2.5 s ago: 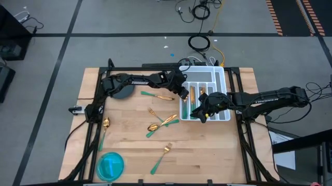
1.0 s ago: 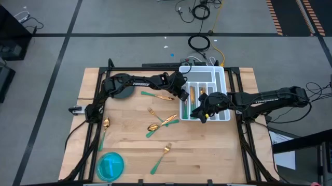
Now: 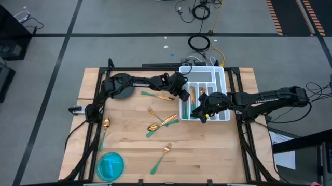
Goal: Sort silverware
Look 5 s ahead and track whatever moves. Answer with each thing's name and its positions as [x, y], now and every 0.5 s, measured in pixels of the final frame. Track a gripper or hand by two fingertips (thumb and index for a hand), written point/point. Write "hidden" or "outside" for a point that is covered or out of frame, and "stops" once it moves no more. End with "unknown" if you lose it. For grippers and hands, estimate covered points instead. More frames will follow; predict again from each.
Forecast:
robot's left gripper: [184, 93]/[187, 95] [186, 93]/[188, 95] [170, 94]/[172, 98] [155, 82]/[156, 86] [150, 82]/[150, 87] [151, 90]/[151, 94] [154, 95]/[153, 98] [152, 98]/[152, 99] [152, 95]/[152, 96] [152, 89]/[152, 89] [151, 87]/[152, 92]

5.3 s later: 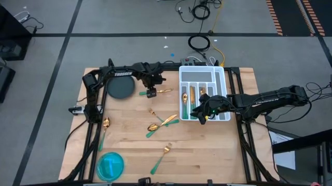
robot's left gripper: [153, 86]/[154, 92] [153, 88]/[154, 94] [151, 92]/[151, 95] [150, 94]/[150, 95] [147, 93]/[147, 93] [145, 90]/[146, 91] [142, 90]/[145, 94] [143, 91]/[145, 95] [140, 94]/[142, 98] stops

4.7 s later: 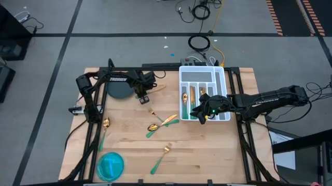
gold knife with green handle: [151, 91] [154, 86] [157, 80] [166, 71] [177, 67] [183, 72] [187, 80] [190, 87] [190, 90] [191, 92] [192, 94]
robot's left gripper: [142, 96]/[142, 97] [142, 94]/[142, 95] [146, 89]/[146, 89] [162, 82]/[162, 83] [174, 75]/[174, 75] [188, 85]/[188, 85] [193, 95]/[193, 95] [189, 98]/[190, 98] [190, 96]/[191, 96] [194, 103]/[195, 103] [191, 103]/[192, 103]
robot's right gripper: [190, 114]/[192, 110] [190, 114]/[192, 110] [189, 113]/[191, 109] [190, 113]/[190, 109] [201, 105]/[201, 100] [202, 106]/[202, 101] [203, 110]/[202, 105] stops

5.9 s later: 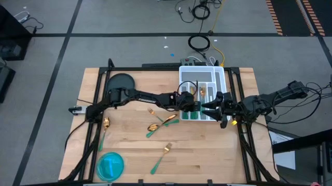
gold knife with green handle: [197, 98] [193, 102] stops
robot's left gripper: [196, 108]/[197, 108] [192, 112]/[193, 112] [191, 111]/[192, 111] [190, 111]/[193, 111] [193, 110]/[197, 110] [188, 97]/[191, 100] [144, 99]/[147, 104] [121, 123]/[122, 128] [111, 126]/[115, 127] [107, 131]/[111, 133] [104, 132]/[109, 134]

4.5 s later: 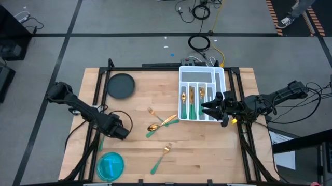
gold spoon with green handle: [104, 133] [104, 133] [104, 133] [104, 133] [104, 133] [111, 133] [119, 133] [133, 126] [151, 114] [162, 105] [172, 97]
human hand: outside outside outside outside outside outside [60, 23]/[64, 25] [41, 36]/[45, 39] [10, 59]/[14, 62] outside outside
robot's left gripper: [107, 131]/[111, 133] [104, 132]/[109, 134] [104, 134]/[109, 134] [102, 133]/[107, 133] [102, 132]/[107, 133] [106, 133]/[106, 133] [116, 135]/[117, 135] [132, 131]/[132, 131] [152, 114]/[152, 114] [160, 94]/[160, 94] [177, 90]/[177, 90]

